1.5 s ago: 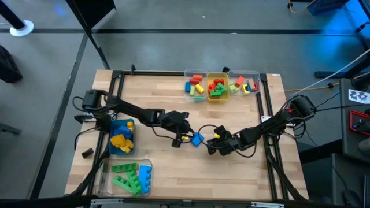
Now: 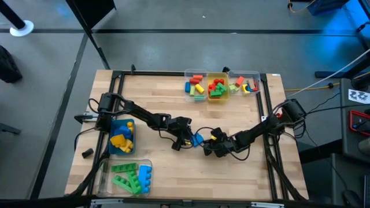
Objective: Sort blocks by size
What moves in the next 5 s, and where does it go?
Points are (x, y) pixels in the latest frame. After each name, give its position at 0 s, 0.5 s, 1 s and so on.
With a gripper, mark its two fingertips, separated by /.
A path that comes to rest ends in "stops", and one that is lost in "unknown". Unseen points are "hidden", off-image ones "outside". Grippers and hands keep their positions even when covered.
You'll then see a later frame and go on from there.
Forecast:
robot's left gripper: (194, 137)/(191, 144) (195, 143)/(193, 147) (195, 143)/(193, 148) (201, 147)/(198, 152) (200, 146)/(198, 151) (198, 141)/(197, 147) (196, 138)/(197, 144) (195, 139)/(196, 145) (199, 139)/(200, 144) stops
robot's right gripper: (203, 141)/(204, 141) (202, 141)/(203, 141) (203, 141)/(203, 141) (203, 147)/(203, 146) (204, 149)/(204, 149) (204, 149)/(204, 149) (204, 149)/(204, 148) (213, 143)/(213, 143) (208, 138)/(208, 137) (207, 140)/(207, 140) (207, 141)/(207, 140)

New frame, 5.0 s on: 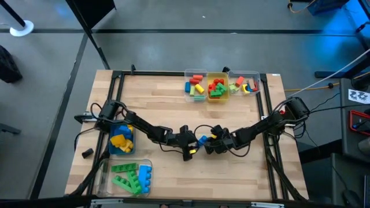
blue toy block: (202, 142) (201, 142) (200, 143) (200, 144) (199, 145) (197, 145) (197, 145) (197, 146) (192, 142) (159, 137) hidden
robot's left gripper: (199, 141)/(199, 147) (198, 142)/(199, 148) (198, 143)/(199, 149) (195, 146)/(196, 153) (195, 146)/(197, 154) (195, 143)/(197, 150) (193, 143)/(194, 150) (197, 141)/(198, 149) (197, 144)/(197, 148) (157, 131)/(158, 136) (128, 140)/(128, 145)
robot's right gripper: (207, 141)/(207, 140) (206, 141)/(206, 141) (205, 141)/(206, 141) (205, 141)/(206, 141) (204, 140)/(204, 140) (204, 146)/(204, 145) (204, 146)/(204, 146) (204, 145)/(204, 145) (203, 146)/(204, 146) (213, 136)/(213, 136) (225, 128)/(225, 128)

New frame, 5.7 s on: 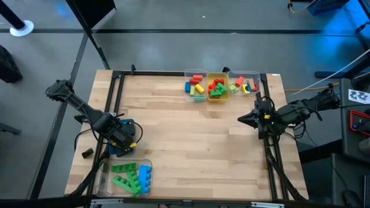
robot's left gripper: (125, 139)/(126, 145) (124, 137)/(127, 144) (126, 133)/(129, 140) (134, 104)/(137, 113) (150, 111)/(150, 120) (154, 107)/(154, 116) (144, 104)/(145, 112) (147, 108)/(147, 115) stops
robot's right gripper: (237, 120)/(237, 120) (237, 120)/(237, 120) (242, 114)/(242, 114) (253, 98)/(253, 97) (247, 106)/(247, 105) (247, 107)/(247, 106) (247, 107)/(247, 106) (247, 106)/(247, 105) (238, 113)/(238, 112) (233, 121)/(233, 121) (233, 118)/(233, 118)

